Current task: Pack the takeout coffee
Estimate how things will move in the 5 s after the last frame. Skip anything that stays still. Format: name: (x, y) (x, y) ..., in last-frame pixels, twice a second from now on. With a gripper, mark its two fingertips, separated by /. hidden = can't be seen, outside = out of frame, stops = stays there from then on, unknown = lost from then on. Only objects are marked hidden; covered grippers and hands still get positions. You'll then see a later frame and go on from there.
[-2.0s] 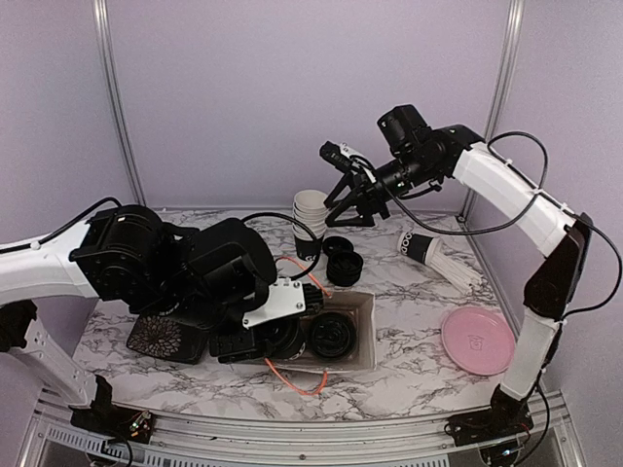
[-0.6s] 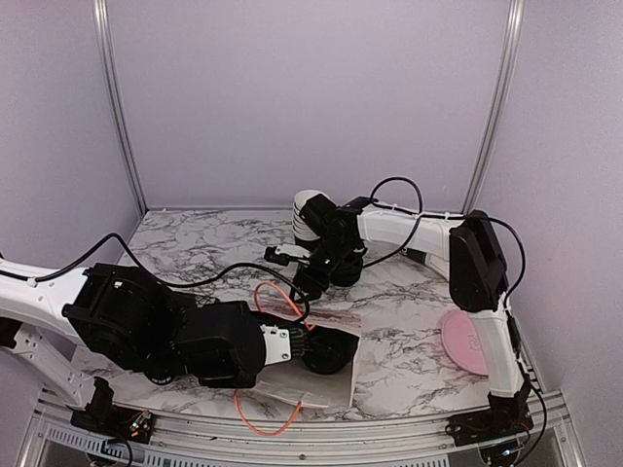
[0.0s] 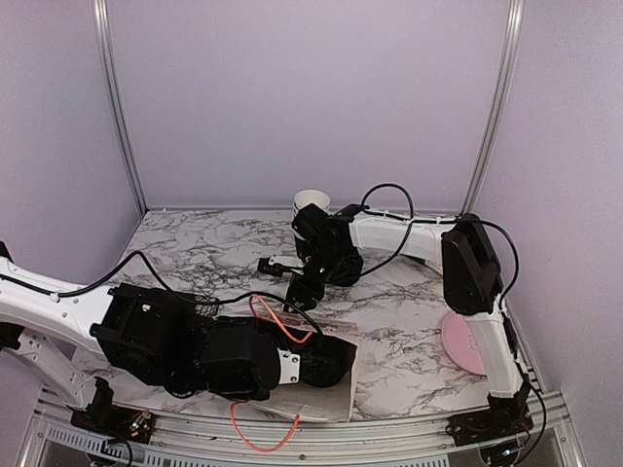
white paper bag with orange handles: (290, 370) (287, 371) (284, 373) (281, 375) (276, 378) (274, 378) stops
coffee cup with black lid: (323, 363) (322, 366) (319, 366) (315, 367) (311, 371) (308, 373) stops
robot's left gripper: (261, 331)/(259, 372) (262, 329)/(258, 367) (265, 332)/(261, 369) (264, 332)/(260, 369) (254, 331)/(250, 369) (257, 335)/(250, 372) (258, 334)/(252, 370) (258, 338)/(250, 374) stops
robot's right gripper: (287, 316)/(290, 303) (287, 321)/(290, 310) (285, 328)/(288, 317) (285, 331)/(288, 321) (284, 335)/(287, 324) stops

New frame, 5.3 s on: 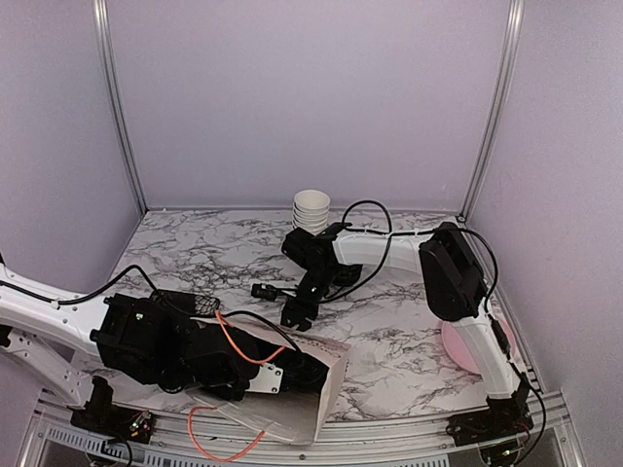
white paper bag with orange handles: (270, 379) (266, 374) (263, 376) (261, 376) (261, 375) (265, 373) (274, 362) (283, 352) (286, 350) (283, 353) (269, 359)
coffee cup with black lid: (304, 372) (300, 367) (296, 370) (296, 370) (297, 368) (300, 369) (306, 368) (313, 358) (316, 359) hidden hidden
robot's left gripper: (254, 337)/(247, 374) (247, 324)/(243, 362) (245, 332)/(240, 371) (245, 336)/(239, 373) (249, 338)/(243, 374) (251, 344)/(246, 382) (258, 344)/(259, 381) (269, 342)/(273, 376) (267, 339)/(275, 375) (271, 321)/(281, 370) (274, 284)/(288, 332)
robot's right gripper: (283, 340)/(286, 329) (282, 342)/(286, 329) (284, 338)/(288, 323) (283, 330)/(288, 315) (286, 333)/(291, 317) (302, 321)/(306, 305) (326, 317)/(328, 302) (348, 316)/(349, 299) (351, 311)/(352, 292) (353, 310)/(354, 291) (352, 294)/(354, 274)

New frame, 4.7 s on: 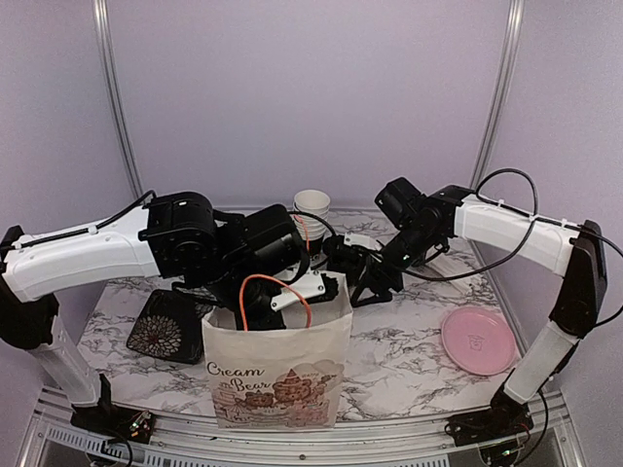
white paper bag with orange handles: (277, 355) (261, 363) (260, 363) (268, 375) (271, 377) (271, 362) (271, 327) (274, 315) (284, 347) (281, 340) (267, 304)
coffee cup with black lid: hidden hidden hidden (299, 382) (301, 383) (302, 371) (299, 337) (289, 312) (295, 328) (296, 330) (286, 309)
coffee cup with black lid: hidden hidden hidden (245, 397) (246, 398) (248, 381) (248, 344) (243, 332) (249, 348) (249, 347) (242, 325)
robot's left gripper: (275, 302)/(288, 352) (276, 267)/(292, 313) (285, 255)/(300, 291) (278, 230)/(295, 263) (252, 253)/(261, 271) (269, 243)/(269, 244) (267, 221)/(267, 221) (269, 242)/(269, 242) (304, 323)/(304, 323) (272, 260)/(272, 261) (242, 219)/(242, 219)
robot's right gripper: (353, 303)/(355, 284) (351, 292)/(354, 273) (351, 288)/(354, 269) (351, 288)/(354, 269) (351, 289)/(354, 271) (356, 278)/(361, 261) (368, 267)/(375, 253) (366, 273)/(373, 259) stops

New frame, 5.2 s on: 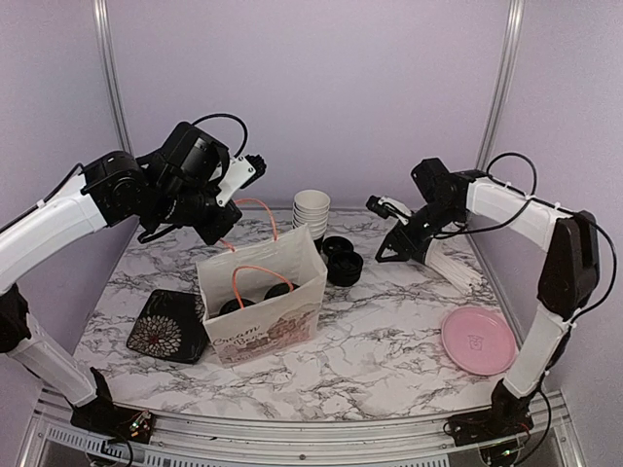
white paper bag with orange handles: (263, 297) (263, 296) (263, 295) (263, 296) (264, 297) (265, 293) (264, 284) stops
robot's left gripper: (231, 212)/(231, 212) (222, 202)/(228, 209) (215, 196)/(229, 210) (235, 212)/(235, 212) (257, 216)/(258, 216) (273, 207)/(273, 207) (292, 196)/(292, 196) (272, 178)/(291, 199) (234, 153)/(263, 176) (220, 154)/(250, 176) (221, 159)/(250, 182)
robot's right gripper: (379, 259)/(388, 247) (435, 249)/(448, 250) (429, 251)/(441, 254) (428, 245)/(440, 249) (428, 245)/(440, 249) (428, 245)/(440, 249) (428, 245)/(440, 248) (429, 245)/(441, 249) (428, 249)/(439, 254) (424, 247)/(432, 252) (425, 246)/(430, 249)

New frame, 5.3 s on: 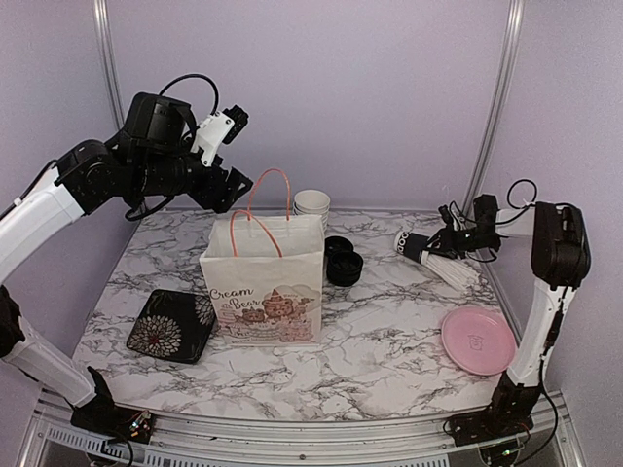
black paper cup holding straws: (415, 246) (415, 246) (419, 245) (422, 247) (414, 260) (417, 274) (425, 284) stops
white wrapped straw: (440, 263) (441, 263) (447, 261) (454, 257) (447, 257) (448, 258) (451, 261) (450, 260) (447, 258) (441, 254) (440, 254)
robot's left gripper: (220, 163)/(250, 186) (219, 166)/(249, 189) (216, 172)/(245, 196) (208, 171)/(238, 195) (203, 169)/(233, 193) (200, 177)/(229, 202) (204, 187)/(231, 213) (205, 187)/(232, 213) (203, 185)/(232, 213) (204, 174)/(234, 197) (201, 173)/(231, 194)
robot's right gripper: (424, 247)/(428, 250) (426, 249)/(426, 249) (430, 249)/(431, 249) (436, 252)/(436, 252) (418, 264)/(418, 263) (429, 279)/(429, 279) (442, 286)/(442, 286) (438, 286)/(438, 278) (438, 279)/(438, 263) (441, 225)/(448, 212) (456, 204)/(467, 196)

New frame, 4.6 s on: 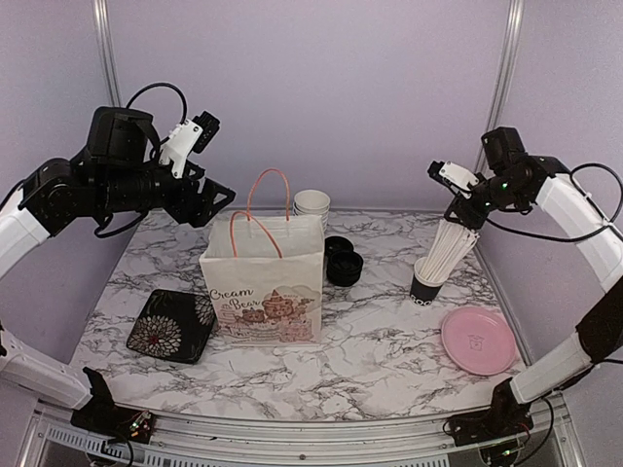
white wrapped straw: (440, 254) (440, 254) (440, 254) (440, 254) (439, 253) (433, 239) (415, 201) (383, 170) (310, 172) (243, 201) hidden
robot's left gripper: (203, 174)/(233, 196) (201, 173)/(231, 194) (200, 173)/(230, 193) (199, 176)/(230, 198) (197, 178)/(227, 200) (193, 177)/(223, 199) (181, 171)/(213, 191) (144, 160)/(180, 175) (145, 166)/(181, 181) (146, 178)/(183, 195) (149, 181)/(186, 200)
robot's right gripper: (445, 218)/(452, 206) (456, 204)/(467, 197) (454, 209)/(463, 205) (454, 208)/(458, 206) (452, 209)/(454, 209) (461, 192)/(461, 192) (481, 133)/(481, 133) (426, 108)/(426, 108) (359, 89)/(359, 89) (260, 160)/(260, 157) (336, 156)/(341, 143)

